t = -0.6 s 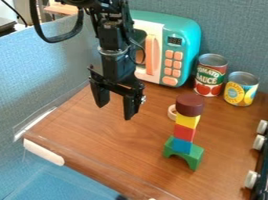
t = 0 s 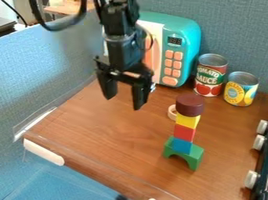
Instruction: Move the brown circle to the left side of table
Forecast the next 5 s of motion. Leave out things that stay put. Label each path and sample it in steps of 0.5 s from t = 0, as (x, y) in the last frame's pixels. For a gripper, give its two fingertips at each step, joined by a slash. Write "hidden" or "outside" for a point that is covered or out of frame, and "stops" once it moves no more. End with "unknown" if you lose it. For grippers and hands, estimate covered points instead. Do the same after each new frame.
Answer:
brown wooden cylinder: (190, 105) (190, 105) (190, 105) (190, 105) (190, 105) (190, 105) (190, 105) (162, 92) (115, 110) (103, 123) (88, 131)
black robot gripper: (110, 98)/(138, 109) (134, 80)/(165, 92) (157, 63)/(191, 75) (166, 76)/(198, 88) (174, 90)/(206, 100) (178, 97)/(206, 106) (179, 98)/(204, 107) (151, 85)/(176, 93) (104, 104)/(126, 110) (93, 117)/(114, 124) (78, 126)/(98, 131)

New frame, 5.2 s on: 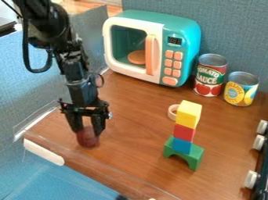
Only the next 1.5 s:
black robot gripper: (78, 132)/(98, 135) (82, 127)/(105, 132) (91, 111)/(116, 119) (112, 91)/(137, 105)

